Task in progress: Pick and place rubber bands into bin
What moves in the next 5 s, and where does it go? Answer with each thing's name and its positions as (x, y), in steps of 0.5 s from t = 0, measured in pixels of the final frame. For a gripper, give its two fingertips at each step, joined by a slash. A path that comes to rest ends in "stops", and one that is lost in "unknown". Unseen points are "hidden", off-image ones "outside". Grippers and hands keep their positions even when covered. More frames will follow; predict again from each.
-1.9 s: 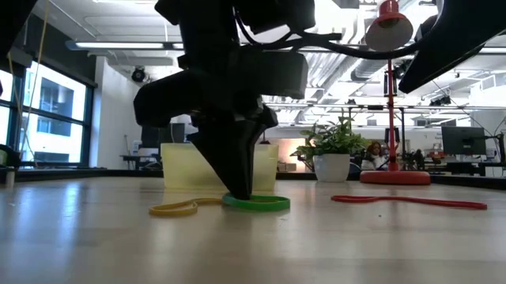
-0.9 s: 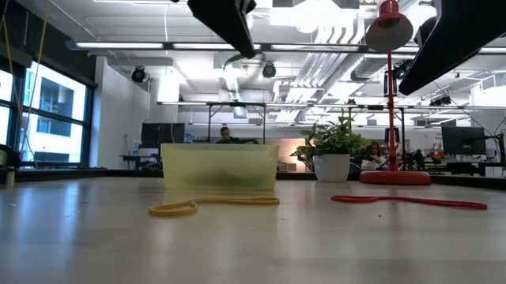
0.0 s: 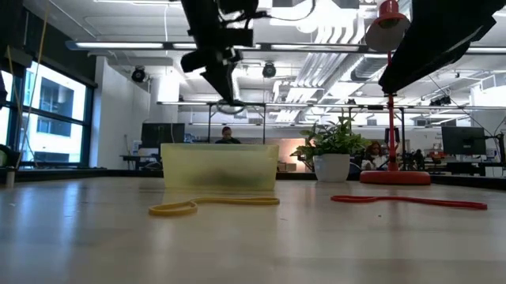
green rubber band: (231, 106) (224, 125) hidden hidden hidden hidden hidden hidden hidden hidden hidden
yellow rubber band: (212, 205) (212, 205) (212, 205) (212, 205) (212, 205) (212, 205) (212, 205) (212, 205) (213, 204) (212, 202) (210, 190)
robot's left gripper: (228, 100)/(228, 100) (221, 115)/(221, 115) (216, 131)/(212, 132) (231, 113)/(221, 111) (259, 94)/(247, 93) (253, 162)/(246, 164) (262, 185)/(256, 188) (252, 211)/(246, 216) (243, 216)/(242, 217) (242, 202)/(242, 202) (243, 175)/(242, 175)
robot's right gripper: (384, 86)/(384, 93) (375, 84)/(378, 91) (367, 85)/(371, 93) (365, 85)/(370, 93) (364, 86)/(367, 90) (371, 88)/(373, 94) stops

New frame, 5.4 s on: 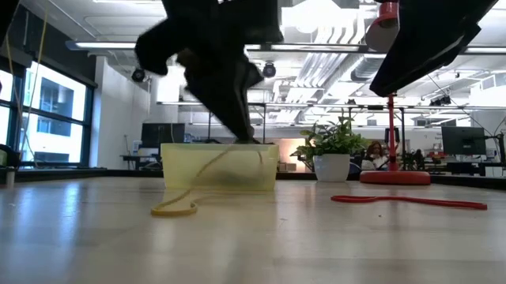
yellow rubber band: (209, 180) (255, 113) (247, 69) (244, 87) (228, 107) hidden hidden hidden hidden hidden hidden
robot's left gripper: (246, 148)/(246, 148) (257, 64)/(257, 64) (252, 28)/(252, 28) (249, 45)/(249, 45) (235, 73)/(235, 73) (227, 83)/(226, 84) (229, 90)/(225, 93) (243, 48)/(234, 48) (208, 71)/(195, 73) (207, 79)/(194, 80) (188, 75)/(173, 76)
robot's right gripper: (374, 91)/(376, 95) (373, 91)/(376, 96) (373, 91)/(376, 96) (373, 91)/(376, 96) (370, 88)/(373, 94) (368, 87)/(372, 93) (371, 89)/(374, 95) (405, 127)/(401, 135) (434, 187)/(430, 190) (415, 196)/(405, 197) (407, 208)/(395, 211)

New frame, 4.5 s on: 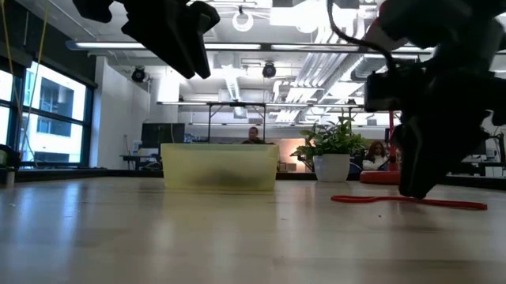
red rubber band: (409, 201) (409, 201) (409, 201) (409, 201) (409, 198) (408, 194) (360, 164) (282, 104) (238, 99) (236, 140) hidden
robot's left gripper: (207, 79)/(194, 80) (188, 75)/(173, 76) (176, 74)/(161, 75) (177, 74)/(161, 75) (174, 71)/(158, 72) (174, 71)/(158, 72) (169, 37)/(153, 35) (150, 6)/(134, 2) (150, 12)/(139, 12) (143, 17)/(130, 18) (146, 16)/(131, 20)
robot's right gripper: (415, 196)/(405, 197) (407, 208)/(395, 211) (407, 217)/(398, 213) (408, 214)/(399, 207) (408, 213)/(405, 210) (405, 209)/(405, 209) (359, 166)/(359, 166) (281, 82)/(281, 82) (240, 86)/(240, 86) (236, 124)/(237, 124) (224, 112)/(233, 121)

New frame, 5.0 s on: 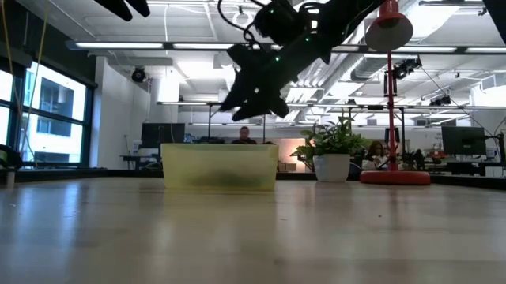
robot's left gripper: (146, 16)/(131, 20) (160, 2)/(145, 10) outside outside outside outside outside outside outside outside (110, 37)/(91, 38)
robot's right gripper: (224, 112)/(233, 121) (228, 50)/(238, 60) outside outside outside (385, 14)/(379, 33) (402, 20)/(393, 39) (398, 31)/(389, 50) (397, 33)/(389, 52) (395, 40)/(388, 58) (391, 64)/(387, 80)

